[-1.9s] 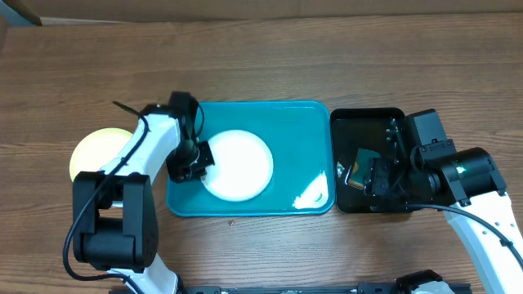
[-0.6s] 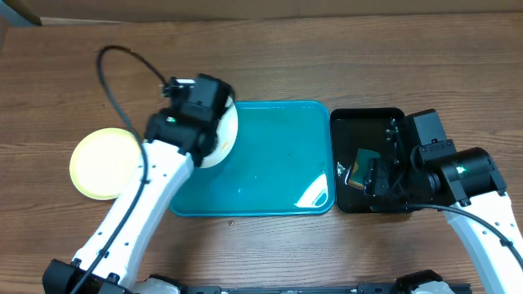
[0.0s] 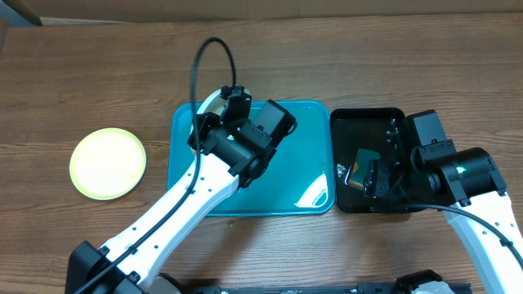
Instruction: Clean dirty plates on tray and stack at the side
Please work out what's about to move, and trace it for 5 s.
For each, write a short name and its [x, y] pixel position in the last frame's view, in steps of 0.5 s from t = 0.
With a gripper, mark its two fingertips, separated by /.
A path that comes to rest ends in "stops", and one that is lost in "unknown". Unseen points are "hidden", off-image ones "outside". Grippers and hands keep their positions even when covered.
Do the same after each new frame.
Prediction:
white plate: [222, 123] [217, 124] [217, 124] [165, 142] [110, 139] [101, 150] [107, 161] stops
robot's left gripper: [195, 120]/[195, 120] [195, 116]/[195, 116] [195, 116]/[195, 116] [130, 135]/[130, 135] [70, 160]/[70, 160] [71, 176]/[71, 176] [66, 190]/[88, 166] [134, 160]/[173, 144] [155, 192]/[197, 183] [137, 188]/[185, 186] [139, 205]/[187, 203]
robot's right gripper: [366, 184]/[397, 189] [366, 184]/[397, 189] [366, 184]/[397, 189] [366, 184]/[397, 189] [366, 185]/[398, 190] [366, 185]/[398, 190] [363, 184]/[400, 189] [344, 137]/[386, 137] [347, 154]/[389, 155] [372, 183]/[417, 183] [373, 184]/[418, 184]

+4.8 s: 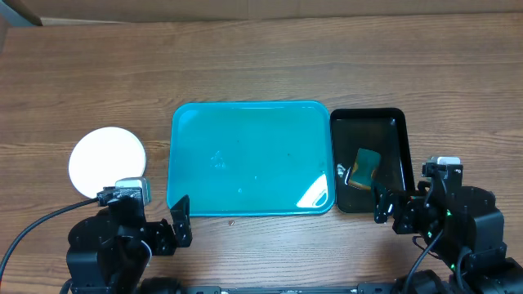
robot's left gripper: [138, 200]/[186, 198] [139, 207]/[187, 205] [139, 207]/[187, 205] [140, 208]/[187, 205] [140, 208]/[187, 205] [140, 208]/[187, 205] [139, 208]/[187, 205] [141, 191]/[187, 188] [142, 164]/[188, 166] [153, 172]/[196, 173] [154, 172]/[196, 173]
robot's right gripper: [373, 184]/[418, 184] [377, 183]/[423, 184] [402, 178]/[447, 184] [402, 157]/[445, 157] [392, 162]/[431, 166] stops

